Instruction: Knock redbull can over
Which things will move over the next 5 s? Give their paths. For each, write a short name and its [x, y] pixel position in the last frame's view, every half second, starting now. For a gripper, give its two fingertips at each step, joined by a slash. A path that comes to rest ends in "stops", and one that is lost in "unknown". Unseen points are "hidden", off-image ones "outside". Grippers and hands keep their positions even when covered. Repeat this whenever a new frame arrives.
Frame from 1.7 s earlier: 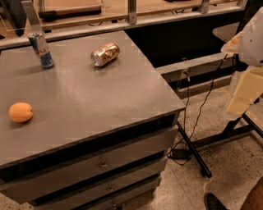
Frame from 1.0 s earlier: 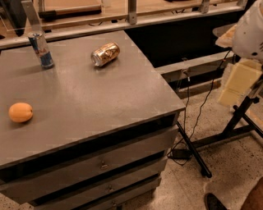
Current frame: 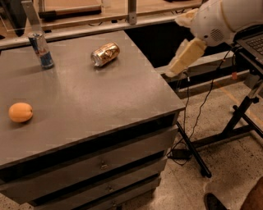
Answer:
white robot gripper with yellow fingers: [168, 75]/[176, 20] [158, 74]/[164, 23] [147, 73]/[154, 25] [132, 70]/[141, 24] [112, 63]/[122, 20] [93, 59]/[103, 21] [78, 55]/[88, 23] [64, 55]/[78, 25] [49, 56]/[64, 23] [38, 57]/[53, 23] [35, 58]/[49, 27]

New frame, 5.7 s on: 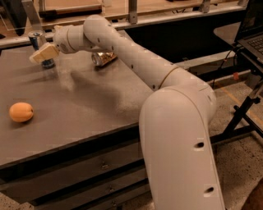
blue and silver Red Bull can: [41, 50] [40, 49] [39, 46] [40, 35] [33, 20] [31, 20] [32, 25] [37, 33] [45, 40] [53, 46] [53, 48]
white robot gripper with yellow fingers: [32, 60]/[44, 33] [26, 58]/[35, 40] [25, 51]/[33, 40] [25, 39]/[33, 28] [18, 23]/[27, 15] [19, 30]/[27, 20] [24, 39]/[30, 27] [32, 49]/[36, 35] [41, 56]/[43, 41] [50, 63]/[51, 47] [50, 64]/[51, 48]

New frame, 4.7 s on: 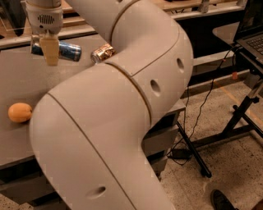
blue and silver Red Bull can: [56, 49] [53, 49] [51, 54] [45, 62] [40, 73] [44, 85] [51, 94] hidden hidden hidden hidden
white robot gripper with yellow fingers: [53, 65]/[53, 49] [50, 66]/[51, 50] [49, 71]/[49, 55] [44, 79]/[44, 63] [39, 90]/[39, 74] [43, 102]/[43, 86] [49, 111]/[49, 95] [56, 112]/[56, 96] [63, 113]/[62, 97] [67, 114]/[66, 97] [66, 118]/[71, 91]

